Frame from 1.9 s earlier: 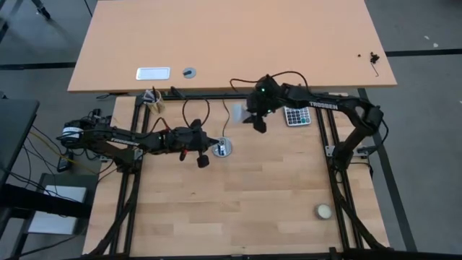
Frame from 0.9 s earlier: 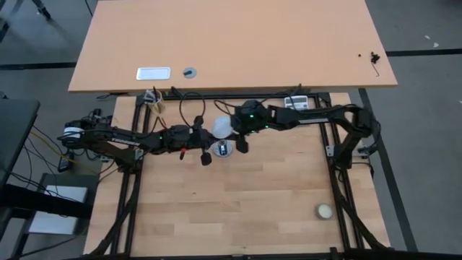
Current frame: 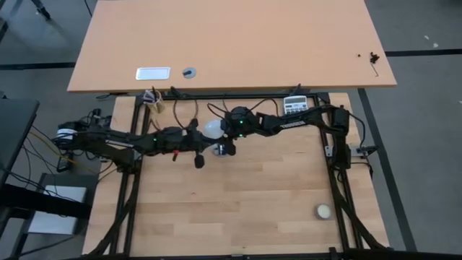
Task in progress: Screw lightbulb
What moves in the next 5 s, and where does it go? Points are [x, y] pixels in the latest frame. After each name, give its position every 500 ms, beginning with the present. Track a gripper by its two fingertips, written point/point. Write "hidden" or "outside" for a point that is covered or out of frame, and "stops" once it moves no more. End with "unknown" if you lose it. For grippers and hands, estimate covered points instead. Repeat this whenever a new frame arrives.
white light bulb: [214, 131] [214, 134] [219, 134] [222, 133] [224, 131] stops
robot's left gripper: [218, 139]/[218, 139] [218, 137]/[218, 137] [217, 133]/[217, 133] [216, 130]/[216, 130] [220, 129]/[220, 129] stops
robot's right gripper: [212, 142]/[213, 136] [213, 145]/[213, 138] [216, 143]/[216, 136] [217, 140]/[217, 132] [217, 139]/[217, 132] [217, 139]/[217, 132] [217, 139]/[219, 129] [219, 140]/[221, 127] [233, 143]/[233, 130] [234, 128]/[234, 127] [225, 127]/[225, 126]

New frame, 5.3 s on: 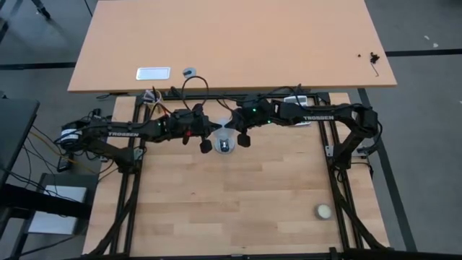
robot's left gripper: [221, 126]/[221, 126] [218, 130]/[218, 130] [221, 141]/[221, 141] [219, 137]/[219, 137] [216, 136]/[216, 136] [217, 141]/[217, 141] [220, 132]/[220, 132] [220, 129]/[220, 129] stops
robot's right gripper: [226, 127]/[226, 127] [226, 127]/[226, 127] [225, 127]/[225, 127] [226, 128]/[226, 128] [226, 131]/[226, 130] [224, 130]/[224, 130] [224, 129]/[224, 128] [224, 128]/[224, 128] [223, 123]/[223, 122] [231, 119]/[231, 119] [230, 123]/[230, 123]

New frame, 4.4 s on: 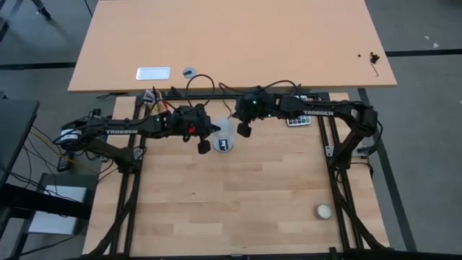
robot's right gripper: [232, 116]/[232, 116] [230, 123]/[230, 122] [231, 128]/[231, 128] [231, 118]/[231, 118] [229, 125]/[229, 124] [232, 122]/[232, 121] [231, 117]/[232, 116] [231, 119]/[231, 119] [230, 121]/[230, 121] [231, 131]/[231, 131] [228, 122]/[228, 122]

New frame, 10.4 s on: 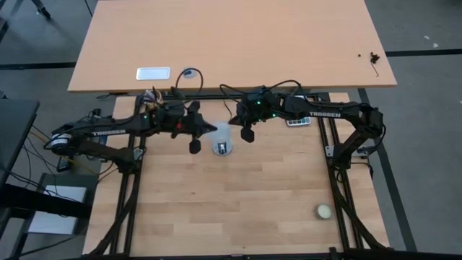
robot's left gripper: [216, 129]/[216, 129] [212, 146]/[212, 146] [212, 143]/[212, 143] [211, 140]/[211, 140] [210, 138]/[210, 138] [209, 133]/[209, 133] [210, 140]/[210, 140] [213, 139]/[213, 139] [212, 135]/[212, 135] [208, 126]/[208, 126] [202, 129]/[202, 129]
robot's right gripper: [229, 123]/[229, 122] [226, 118]/[226, 118] [226, 126]/[226, 126] [227, 129]/[227, 129] [226, 136]/[226, 136] [224, 137]/[224, 137] [223, 123]/[223, 123] [224, 125]/[224, 125] [226, 128]/[226, 128] [224, 131]/[224, 131] [223, 124]/[223, 123]

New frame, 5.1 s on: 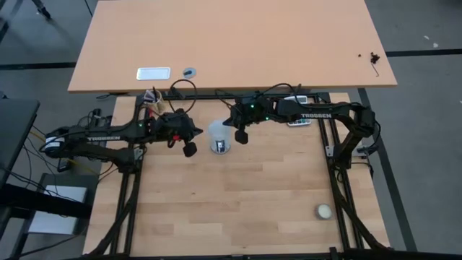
robot's left gripper: [202, 131]/[202, 131] [214, 143]/[214, 143] [212, 138]/[212, 138] [209, 128]/[209, 128] [203, 130]/[203, 130] [212, 140]/[212, 140] [214, 139]/[214, 139] [211, 132]/[211, 132] [208, 127]/[208, 127] [206, 137]/[206, 137] [214, 143]/[214, 143]
robot's right gripper: [223, 124]/[223, 124] [224, 125]/[224, 125] [225, 129]/[225, 128] [224, 134]/[224, 133] [224, 121]/[224, 121] [223, 120]/[223, 119] [224, 124]/[224, 124] [225, 131]/[225, 131] [222, 130]/[222, 129] [219, 123]/[219, 123] [220, 124]/[220, 124]

